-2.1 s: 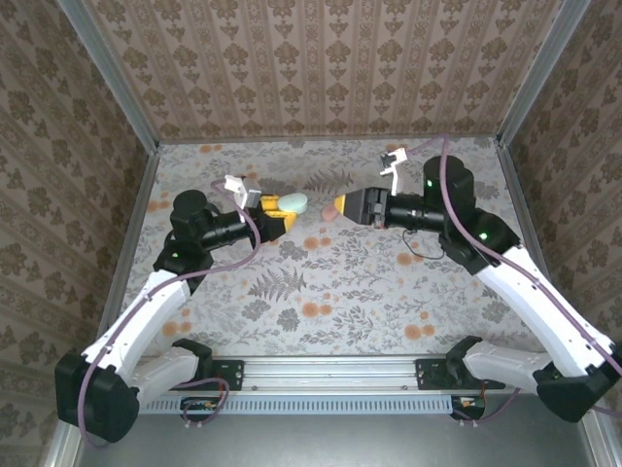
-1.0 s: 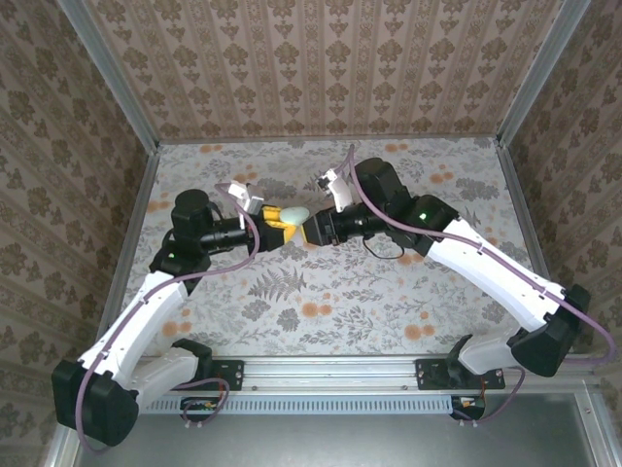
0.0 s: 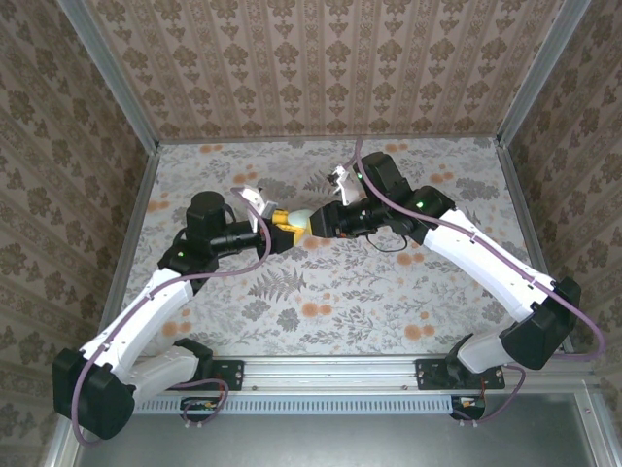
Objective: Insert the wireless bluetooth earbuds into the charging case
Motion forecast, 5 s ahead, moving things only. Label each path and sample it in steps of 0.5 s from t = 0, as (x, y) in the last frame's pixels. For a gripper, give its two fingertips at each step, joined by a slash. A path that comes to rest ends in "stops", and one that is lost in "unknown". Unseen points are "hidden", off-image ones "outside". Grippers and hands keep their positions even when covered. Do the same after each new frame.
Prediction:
mint green charging case: (301, 220) (305, 223) (291, 219) (269, 217) (252, 222) (235, 228) (232, 229) (232, 230) (232, 231) (232, 231) (261, 237)
robot's left gripper: (298, 223)/(303, 231) (304, 234)/(307, 243) (293, 228)/(297, 235) (255, 220)/(261, 224) (233, 234)/(240, 236) (232, 239)/(239, 242) (232, 241)/(239, 244) (232, 241)/(239, 245) (233, 242)/(240, 245) (232, 242)/(239, 246) (242, 244)/(248, 249)
robot's right gripper: (310, 228)/(319, 228) (315, 214)/(326, 216) (317, 210)/(329, 212) (315, 204)/(326, 206) (264, 211)/(275, 212) (253, 216)/(264, 216) (254, 210)/(265, 211) (258, 215)/(268, 216) (261, 218)/(268, 218) (273, 224)/(278, 224) (308, 221)/(313, 221)

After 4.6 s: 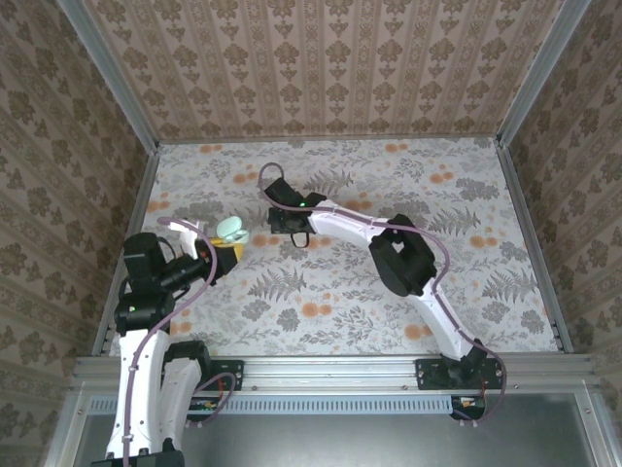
mint green charging case: (232, 231) (268, 239) (299, 242) (314, 240) (317, 244) (319, 246) (318, 246) (317, 246) (317, 246) (316, 245) (308, 239)
mint wireless earbud: hidden hidden (334, 240) (338, 257) hidden hidden hidden hidden hidden hidden (314, 246)
robot's left gripper: (233, 242)/(240, 246) (250, 247)/(255, 252) (299, 250)/(304, 257) (313, 247)/(317, 256) (314, 249)/(318, 259) (314, 251)/(318, 261) (313, 249)/(317, 259) (313, 249)/(317, 259) (313, 250)/(317, 260) (313, 250)/(317, 260) (305, 243)/(310, 252)
robot's right gripper: (279, 223)/(283, 223) (314, 222)/(319, 221) (343, 244)/(347, 243) (334, 251)/(338, 251) (318, 251)/(322, 250) (313, 248)/(318, 248) (315, 251)/(320, 251) (312, 247)/(317, 247) (309, 249)/(318, 248) (309, 248)/(319, 247) (322, 231)/(331, 231)

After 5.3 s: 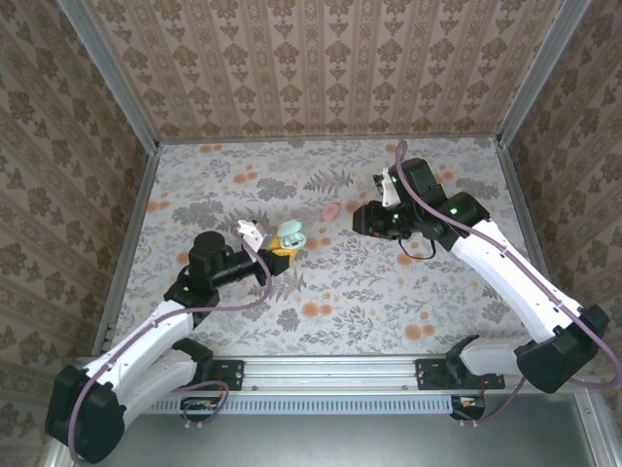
mint green charging case: (291, 234) (287, 235) (287, 239) (290, 242) (292, 241) (293, 239) (298, 238) (307, 240) (310, 241) stops
mint wireless earbud: (298, 241) (294, 241) (294, 245) (297, 248) (298, 247) (299, 245) (305, 245) (312, 247) hidden hidden hidden
mint wireless earbud: (373, 250) (373, 250) (373, 250) (373, 250) (373, 250) (370, 247) (353, 229) (320, 246) (311, 252) stops
robot's left gripper: (288, 242)/(294, 250) (284, 243)/(290, 251) (283, 247)/(290, 254) (287, 249)/(293, 257) (288, 249)/(294, 256) (289, 247)/(294, 254) (295, 246)/(299, 254) (304, 249)/(307, 258) (308, 250)/(310, 260) stops
robot's right gripper: (353, 225)/(363, 226) (361, 248)/(369, 249) (364, 246)/(372, 245) (372, 244)/(382, 244) (372, 248)/(381, 248) (371, 248)/(377, 248) (361, 223)/(365, 222) (322, 244)/(324, 242) (316, 249)/(318, 247) stops

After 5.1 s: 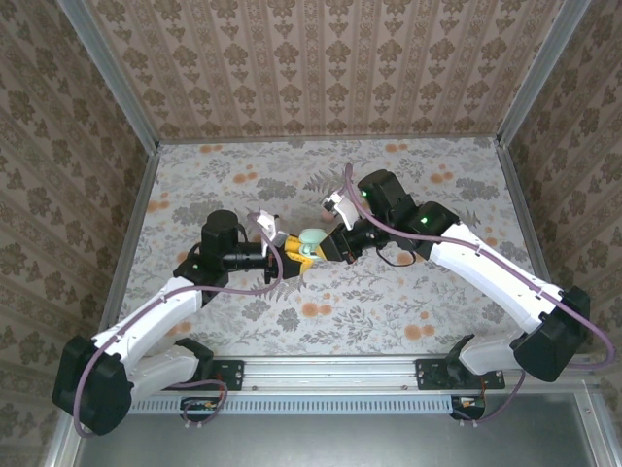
mint green charging case: (312, 243) (313, 242) (314, 241) (314, 240) (315, 241) (316, 241) (316, 241) (315, 240) (314, 235) (312, 234) (320, 230)
robot's left gripper: (310, 251)/(312, 260) (310, 249)/(312, 259) (311, 249)/(313, 258) (311, 248)/(313, 258) (311, 248)/(313, 257) (313, 246)/(315, 256) (313, 244)/(315, 254) (313, 241)/(315, 251) (311, 235)/(314, 246) (310, 231)/(314, 244) (291, 223)/(306, 256)
robot's right gripper: (317, 251)/(319, 249) (316, 252)/(321, 247) (316, 251)/(323, 244) (317, 249)/(326, 242) (324, 240)/(333, 233) (324, 220)/(331, 217) (318, 230)/(322, 229) (328, 227)/(337, 229) (310, 230)/(319, 238) (307, 229)/(311, 234) (315, 224)/(318, 230)

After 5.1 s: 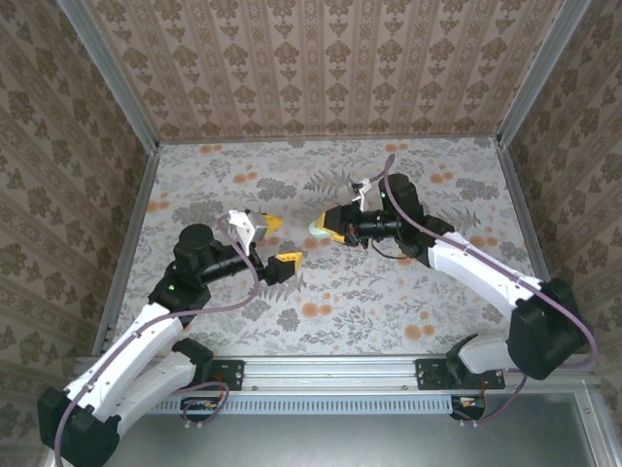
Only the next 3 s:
mint green charging case: (322, 229) (317, 265) stops
robot's left gripper: (282, 224)/(301, 253) (257, 236)/(282, 250) (253, 239)/(278, 251) (229, 239)/(259, 243) (186, 250)/(221, 247) (181, 238)/(216, 236) (192, 227)/(225, 228)
robot's right gripper: (317, 226)/(321, 231) (311, 262)/(317, 267) (302, 251)/(324, 263) (343, 233)/(374, 238) (409, 236)/(446, 236) (422, 219)/(457, 222) (423, 215)/(457, 219)

